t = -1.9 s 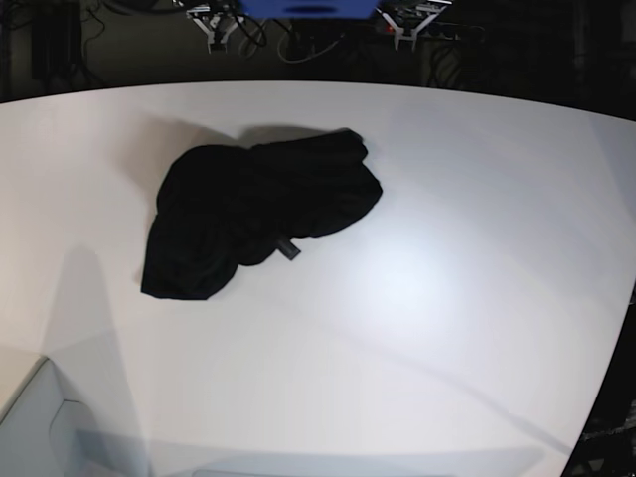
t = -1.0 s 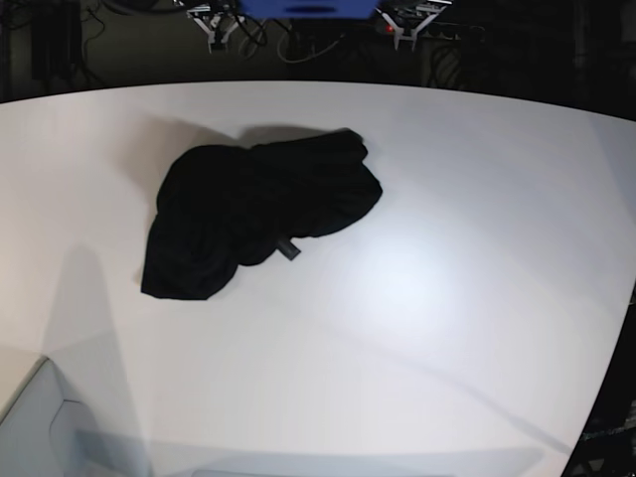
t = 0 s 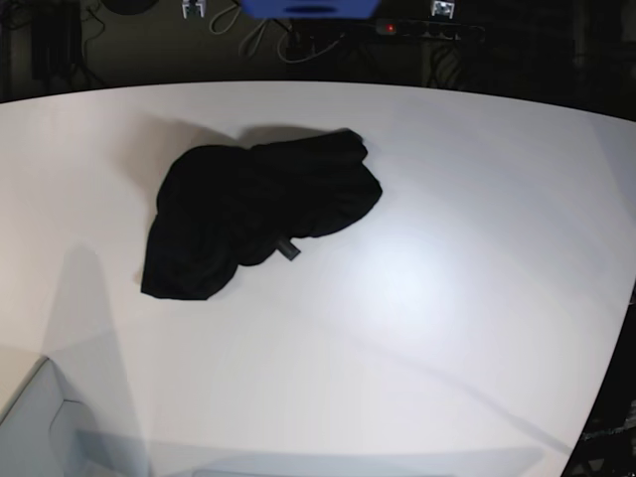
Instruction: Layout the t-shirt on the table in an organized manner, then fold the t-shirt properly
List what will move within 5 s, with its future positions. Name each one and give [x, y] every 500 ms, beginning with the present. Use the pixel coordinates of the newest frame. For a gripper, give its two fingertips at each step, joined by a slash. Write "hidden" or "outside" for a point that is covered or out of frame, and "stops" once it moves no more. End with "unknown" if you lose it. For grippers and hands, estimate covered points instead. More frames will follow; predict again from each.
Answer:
black t-shirt: [248, 205] [248, 205] [248, 205] [248, 205] [248, 205] [248, 206] [270, 208] [309, 214] [347, 212] [359, 204] [363, 204]
robot's left gripper: outside [467, 9]/[466, 9] [481, 64]/[481, 64] [476, 144]/[476, 144] [416, 187]/[392, 189] [371, 185]/[349, 185] [367, 186]/[365, 186] [452, 249]/[450, 249] [562, 235]/[561, 237] [575, 184]/[573, 185] [578, 180]/[577, 181]
robot's right gripper: outside [178, 3]/[176, 4] [140, 84]/[138, 84] [161, 142]/[155, 142] [195, 133]/[166, 136] [193, 135]/[164, 139] [193, 141]/[164, 145] [194, 141]/[165, 145] [196, 142]/[168, 146] [204, 187]/[170, 192] [237, 149]/[201, 155]

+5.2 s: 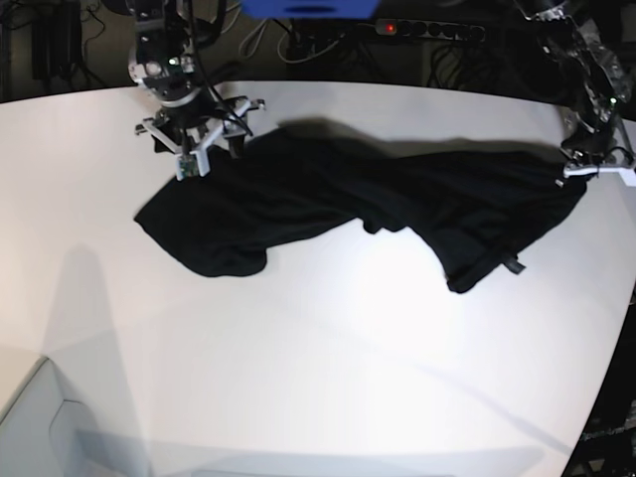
black t-shirt: [365, 205] [370, 206] [370, 248] [348, 280] [365, 264] [369, 261] [370, 261] [371, 259] [360, 253] [348, 265] [350, 276]
robot's left gripper: [582, 181]/[580, 182] [583, 182]/[582, 183] [613, 247]/[611, 248] [633, 281]/[632, 282] [605, 230]/[604, 231] [600, 209]/[599, 211] [595, 206]/[593, 207] [588, 196]/[587, 198] [581, 180]/[580, 181] [582, 203]/[581, 204] [586, 247]/[585, 248]
robot's right gripper: [239, 154]/[204, 160] [220, 175]/[218, 175] [192, 299]/[190, 299] [144, 391]/[142, 391] [180, 348]/[178, 348] [174, 294]/[136, 295] [223, 193]/[185, 195] [251, 186]/[223, 190] [189, 183]/[187, 183] [119, 253]/[117, 253] [108, 310]/[106, 309]

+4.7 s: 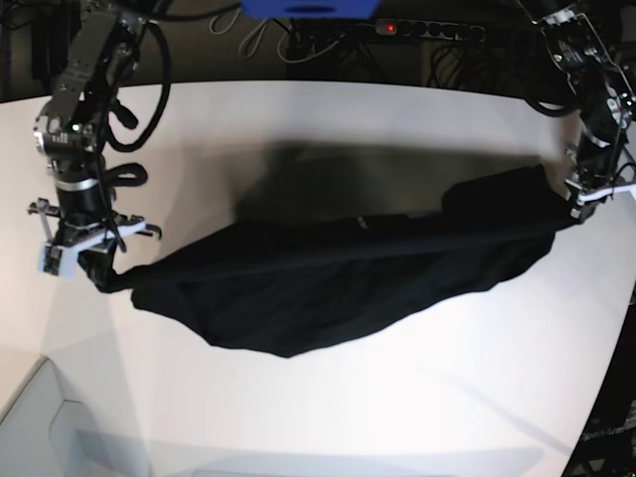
black t-shirt: [344, 270] [354, 279] [345, 377] [336, 444] [325, 381] [321, 326] [317, 320] [313, 319] [313, 319] [330, 312] [331, 306]
robot's left gripper: [583, 219]/[582, 221] [581, 279]/[581, 280] outside outside [511, 342]/[510, 343] [511, 232]/[509, 235] [559, 211]/[554, 251] [582, 305]/[564, 350] [499, 327]/[457, 355] [527, 288]/[481, 306] [530, 235]/[484, 250]
robot's right gripper: [103, 281]/[101, 280] [111, 351]/[109, 350] outside outside [118, 354]/[116, 354] [135, 295]/[131, 295] [136, 288]/[100, 284] [331, 231]/[293, 243] [384, 191]/[349, 204] [350, 198]/[317, 213] [289, 286]/[259, 293]

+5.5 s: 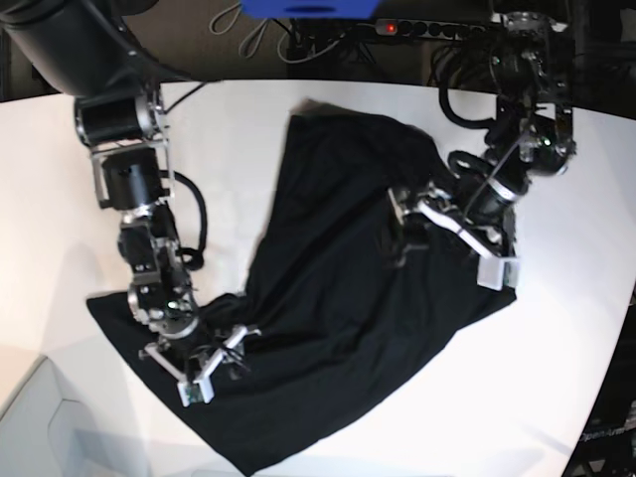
black t-shirt: [325, 300] [325, 300] [326, 300] [285, 311] [265, 319] [259, 323] [269, 320] [282, 282] [290, 245] [276, 291] [262, 335]
robot's left gripper: [441, 258]/[381, 257] [528, 283]/[488, 313] [509, 289]/[465, 312] [509, 221]/[459, 228] [472, 236]/[413, 231] [465, 346]/[414, 364] [474, 347]/[425, 367] [429, 380]/[373, 392] [398, 323]/[342, 321] [440, 296]/[385, 289] [418, 225]/[360, 223]
robot's right gripper: [239, 372]/[207, 378] [281, 240]/[246, 251] [375, 154]/[341, 168] [230, 245]/[198, 250] [155, 327]/[122, 324] [296, 247]/[261, 253] [363, 247]/[331, 257] [424, 133]/[397, 154] [403, 128]/[376, 150] [263, 223]/[232, 234] [177, 294]/[148, 297]

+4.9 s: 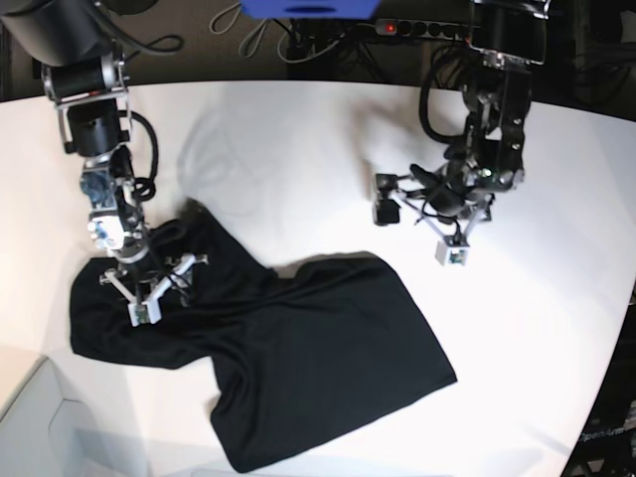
black t-shirt: [263, 336] [254, 331] [245, 325] [239, 324] [238, 331] [238, 336] [237, 336] [247, 334] [302, 291] [355, 247] [356, 242]
robot's left gripper: [436, 228]/[378, 226] [450, 333]/[393, 342] [421, 368]/[366, 374] [449, 326]/[397, 330] [469, 283]/[416, 282] [462, 331]/[407, 341] [398, 363]/[342, 355] [422, 320]/[369, 312] [491, 252]/[437, 255] [527, 165]/[471, 174] [574, 137]/[522, 155]
robot's right gripper: [195, 285]/[166, 290] [176, 277]/[145, 284] [216, 225]/[181, 232] [247, 200]/[213, 206] [219, 239]/[188, 244] [144, 273]/[110, 271] [215, 200]/[178, 203] [196, 219]/[159, 220] [196, 233]/[159, 234] [199, 226]/[162, 227] [196, 180]/[159, 182]

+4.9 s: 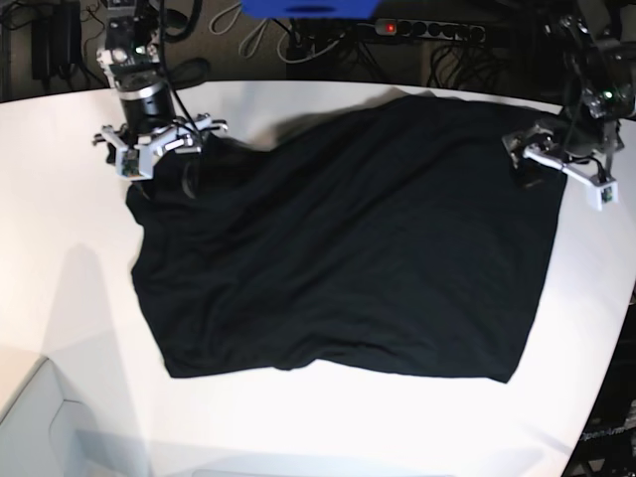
black t-shirt: [356, 242] [356, 241] [356, 241] [356, 241] [369, 245] [382, 251] stops
robot's left gripper: [571, 169]/[516, 185] [586, 106]/[540, 128] [588, 109]/[545, 134] [588, 111]/[545, 136] [589, 109]/[546, 134] [590, 112]/[546, 137] [595, 125]/[550, 150] [596, 139]/[551, 165] [594, 138]/[550, 164] [595, 145]/[550, 171] [594, 145]/[550, 171]
robot's right gripper: [196, 198]/[159, 200] [199, 146]/[162, 148] [204, 121]/[168, 123] [222, 140]/[185, 142] [159, 197]/[156, 197] [304, 279]/[301, 281] [315, 267]/[275, 292] [302, 218]/[264, 239] [295, 257]/[258, 278] [270, 267]/[233, 282] [282, 254]/[245, 269]

